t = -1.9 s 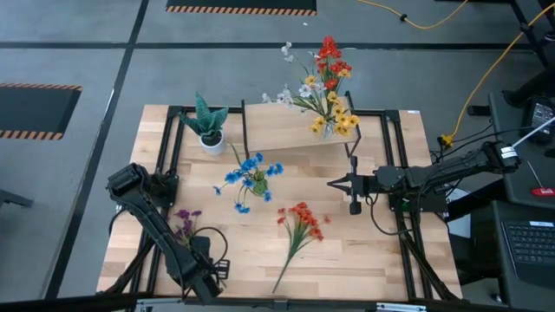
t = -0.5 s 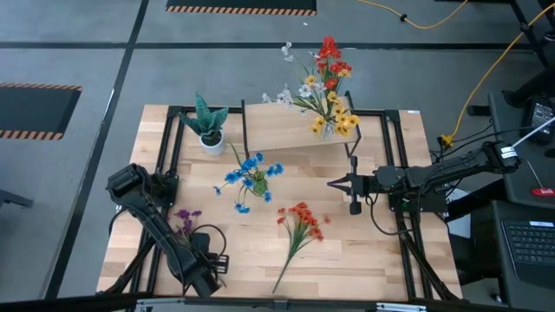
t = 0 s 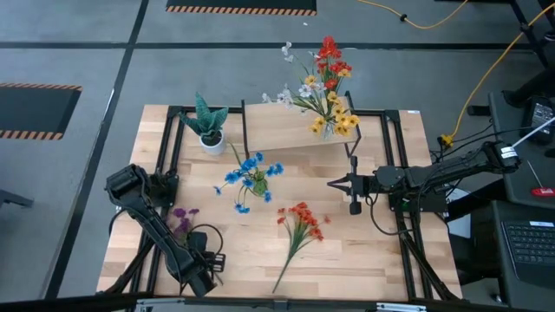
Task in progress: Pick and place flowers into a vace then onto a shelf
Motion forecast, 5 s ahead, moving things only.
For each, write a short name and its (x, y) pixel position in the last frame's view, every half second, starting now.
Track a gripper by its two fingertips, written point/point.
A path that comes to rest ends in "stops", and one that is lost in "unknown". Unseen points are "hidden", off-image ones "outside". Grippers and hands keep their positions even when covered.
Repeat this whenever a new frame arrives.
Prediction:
purple flower bunch: (191, 237) (189, 236) (204, 230) (209, 228) (211, 228) (214, 227) (230, 226) (247, 235) (271, 240) (293, 238) (293, 230)
robot's left gripper: (197, 258)/(206, 259) (200, 255)/(209, 256) (204, 253)/(208, 255) (204, 251)/(211, 253) (204, 244)/(212, 246) (206, 245)/(207, 246) (220, 243)/(221, 244) (236, 248)/(236, 248) (254, 258)/(254, 258) (279, 245)/(279, 246) (280, 231)/(281, 231)

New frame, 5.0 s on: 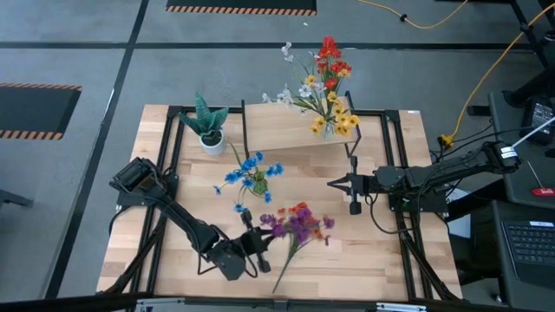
purple flower bunch: (293, 230) (279, 209) (276, 203) (274, 198) (273, 192) (272, 185) (271, 179) (269, 175) (271, 175) (268, 173) (264, 170)
blue flower bunch: (249, 179) (248, 176) (247, 175) (246, 174) (244, 172) (242, 170) (240, 168) (239, 166) stops
robot's left gripper: (280, 231)/(281, 231) (273, 211)/(273, 211) (273, 201)/(273, 202) (274, 190)/(274, 190) (274, 184)/(275, 184) (271, 180)/(272, 180) (273, 174)/(273, 174) (271, 172)/(272, 172) (272, 173)/(272, 174) (269, 173)/(269, 173) (263, 174)/(264, 174)

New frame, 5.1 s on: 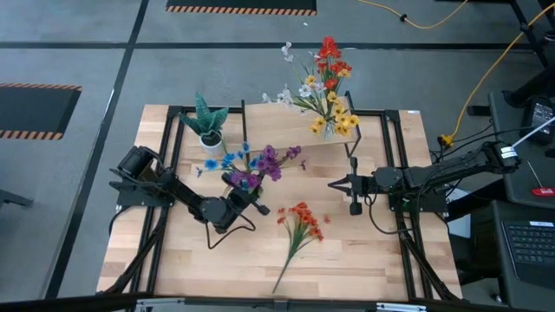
purple flower bunch: (264, 170) (263, 171) (261, 175) (256, 177) (255, 176) (253, 173) (252, 174) (238, 185) stops
blue flower bunch: (235, 166) (236, 166) (238, 168) (237, 171) (236, 172) (232, 176) (233, 179) (227, 202) stops
green glass vase: (256, 187) (256, 187) (256, 188) (255, 190) (255, 191) (252, 192) (251, 193) (242, 208) stops
robot's left gripper: (263, 174)/(264, 175) (262, 175)/(263, 177) (258, 177)/(263, 181) (250, 184)/(258, 190) (248, 196)/(255, 204) (252, 213)/(257, 222) (257, 230)/(260, 241) (254, 235)/(258, 247) (249, 253)/(250, 263) (250, 270)/(250, 273) (246, 265)/(246, 265)

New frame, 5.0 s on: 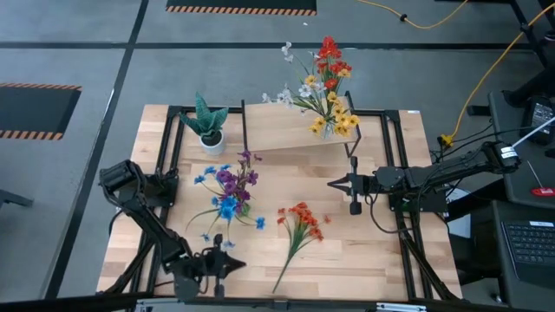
orange-red flower bunch: (298, 237) (298, 237) (298, 237) (298, 237) (298, 237) (298, 237) (297, 236) (299, 235) (308, 235) (316, 233) (328, 229)
robot's left gripper: (246, 265)/(246, 265) (241, 248)/(241, 248) (239, 244)/(239, 244) (238, 237)/(238, 237) (239, 238)/(239, 238) (243, 245)/(243, 245) (247, 265)/(247, 265) (244, 292)/(244, 292) (253, 304)/(253, 304) (269, 291)/(269, 292) (289, 260)/(289, 260)
robot's right gripper: (328, 185)/(328, 184) (328, 187)/(328, 187) (326, 213)/(326, 213) (311, 230)/(311, 229) (300, 248)/(296, 242) (298, 255)/(292, 248) (294, 252)/(288, 245) (289, 249)/(288, 247) (297, 246)/(297, 246) (305, 247)/(304, 247) (310, 244)/(310, 244)

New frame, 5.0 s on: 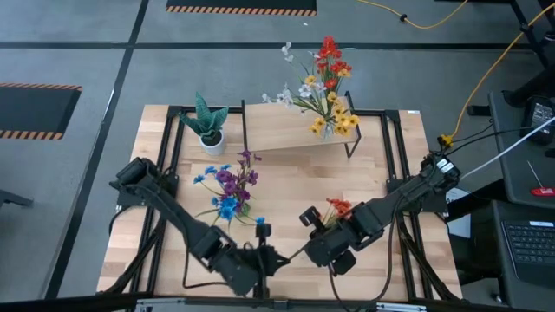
orange-red flower bunch: (328, 229) (327, 227) (326, 219) (325, 211) (325, 203) (324, 202) (324, 201) (324, 201) (325, 201) (327, 202) (333, 203)
robot's left gripper: (289, 260)/(289, 260) (294, 249)/(294, 253) (300, 235)/(301, 248) (298, 222)/(298, 234) (296, 210)/(297, 221) (295, 207)/(296, 219) (294, 209)/(295, 218) (294, 210)/(295, 217) (295, 211)/(295, 212) (295, 211)/(295, 211) (300, 210)/(300, 210)
robot's right gripper: (310, 244)/(310, 244) (309, 242)/(309, 242) (307, 237)/(307, 236) (304, 224)/(304, 223) (303, 215)/(303, 215) (302, 214)/(302, 214) (301, 213)/(301, 213) (299, 213)/(299, 213) (299, 214)/(299, 214) (302, 219)/(298, 211) (326, 221)/(322, 210)

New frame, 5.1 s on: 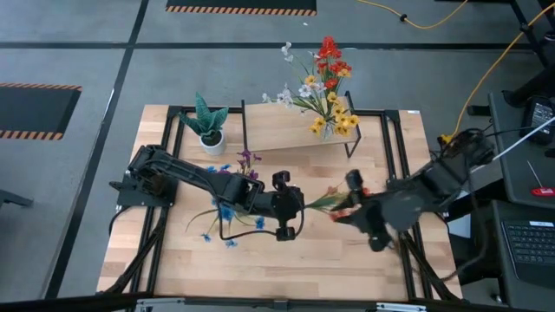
orange-red flower bunch: (334, 204) (334, 153) (321, 152) (318, 156) (316, 161) (314, 170) (313, 178) (310, 182) (309, 180) (303, 180) (294, 181)
robot's left gripper: (303, 207)/(303, 207) (295, 166)/(296, 166) (286, 171)/(286, 171) (281, 178)/(281, 178) (291, 175)/(291, 175) (293, 179)/(293, 179) (292, 185)/(292, 185) (292, 185)/(292, 186) (293, 187)/(293, 192) (294, 181)/(294, 192) (299, 182)/(298, 193)
robot's right gripper: (332, 221)/(329, 212) (343, 234)/(343, 234) (339, 234)/(339, 234) (327, 216)/(327, 216) (311, 202)/(310, 192) (289, 190)/(288, 177) (279, 198)/(276, 185) (277, 192)/(277, 191) (281, 193)/(280, 192) stops

